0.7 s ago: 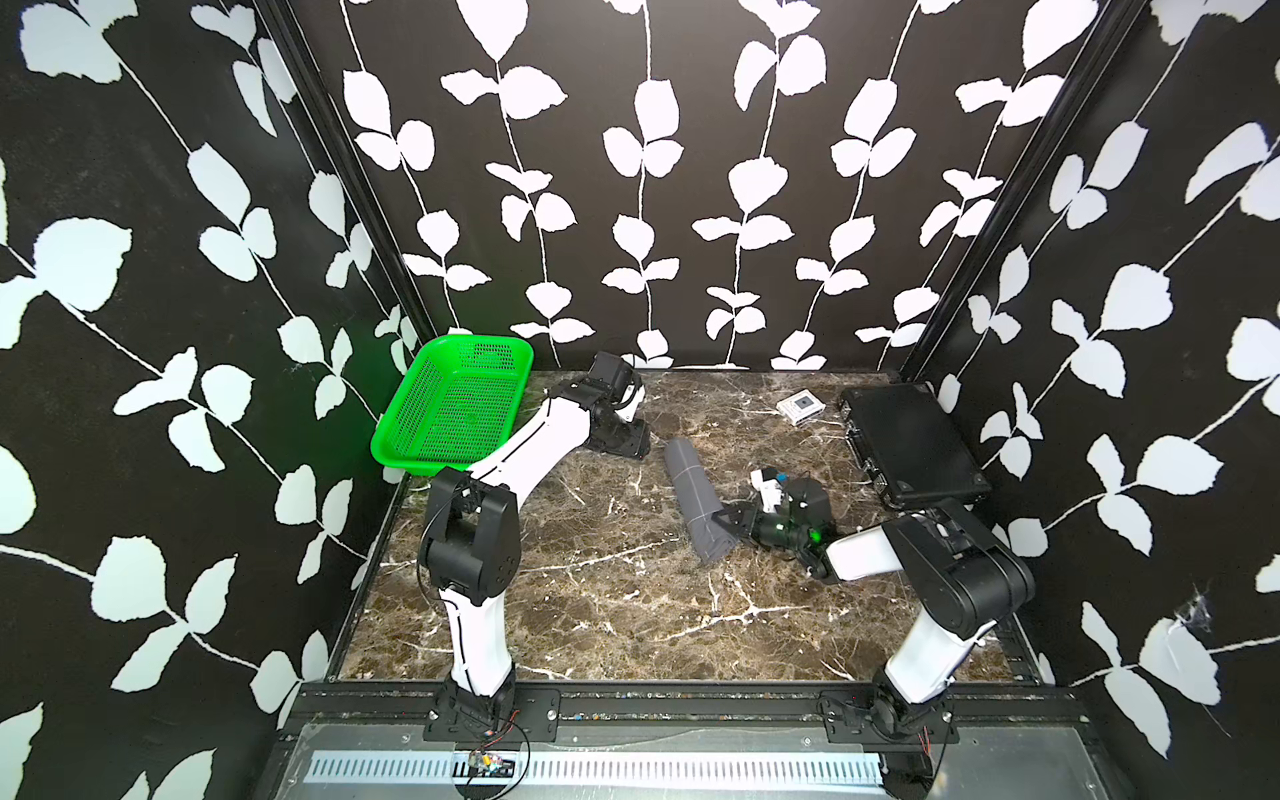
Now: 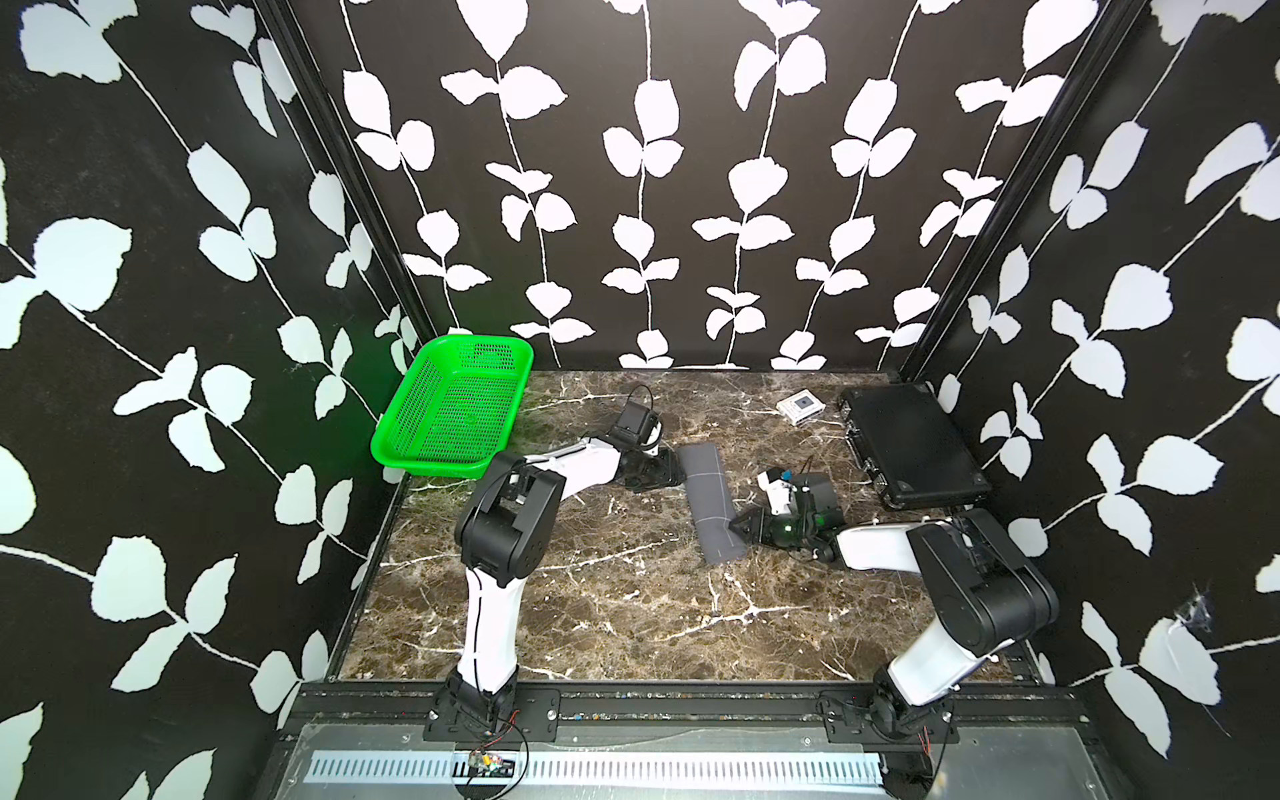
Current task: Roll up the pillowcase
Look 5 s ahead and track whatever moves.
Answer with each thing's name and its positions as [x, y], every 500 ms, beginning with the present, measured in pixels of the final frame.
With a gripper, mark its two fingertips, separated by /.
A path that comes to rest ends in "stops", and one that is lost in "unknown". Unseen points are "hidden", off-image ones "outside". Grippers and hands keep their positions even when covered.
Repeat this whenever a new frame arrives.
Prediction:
rolled gray pillowcase: [710, 502] [713, 501] [715, 501] [718, 500] [718, 500] [632, 438] [523, 408] [486, 406] [465, 408] [477, 416] [496, 418]
robot's left gripper: [663, 483]/[686, 478] [688, 484]/[709, 477] [690, 486]/[711, 479] [704, 492]/[719, 485] [715, 484]/[716, 483] [636, 423]/[637, 423] [523, 388]/[524, 388] [483, 393]/[484, 392] [464, 394]/[465, 394] [478, 413]/[479, 412] [499, 415]/[501, 413]
robot's right gripper: [731, 526]/[739, 529] [732, 526]/[740, 528] [733, 526]/[741, 528] [735, 526]/[743, 528] [736, 522]/[750, 524] [749, 486]/[773, 488] [791, 476]/[827, 480] [841, 463]/[890, 473] [837, 458]/[889, 465] stops

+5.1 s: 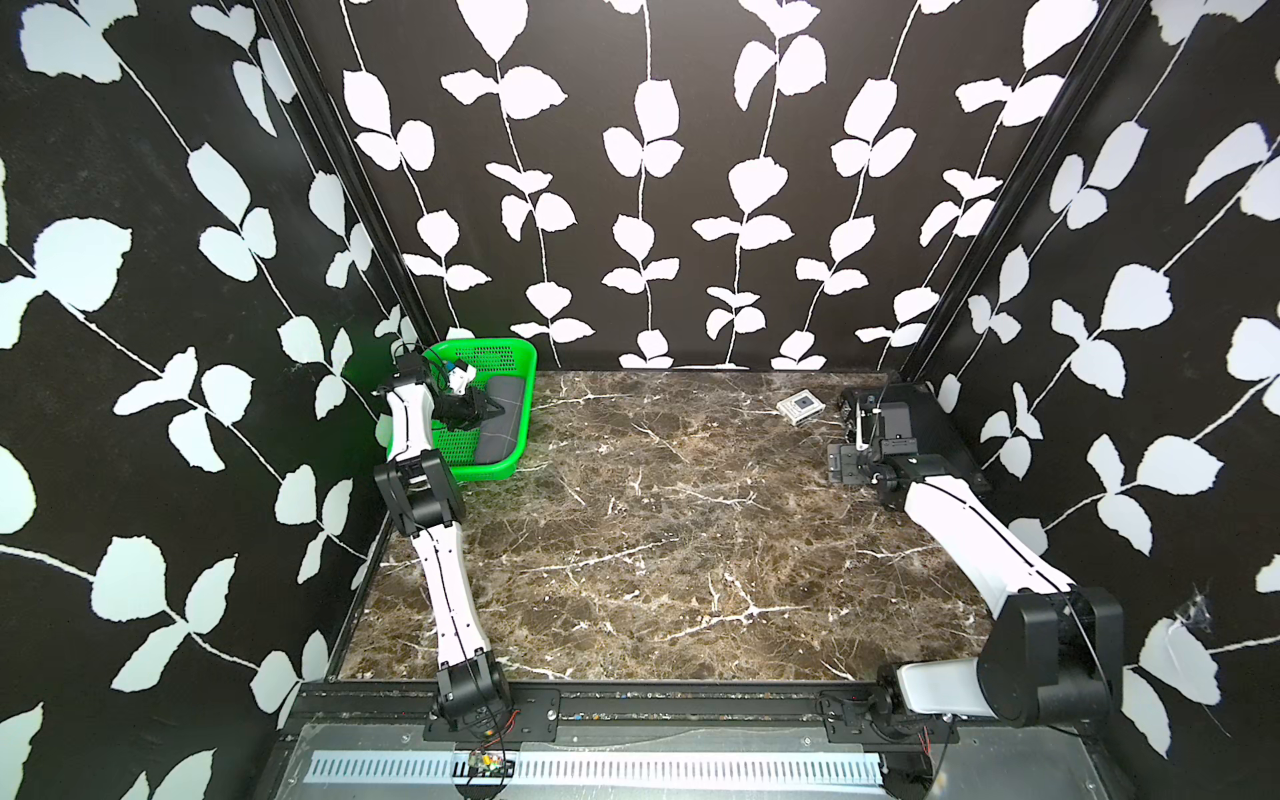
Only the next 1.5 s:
robot's left gripper: [496, 417]/[504, 411] [467, 405]/[493, 399] [487, 414]/[532, 419] [515, 493]/[561, 503]

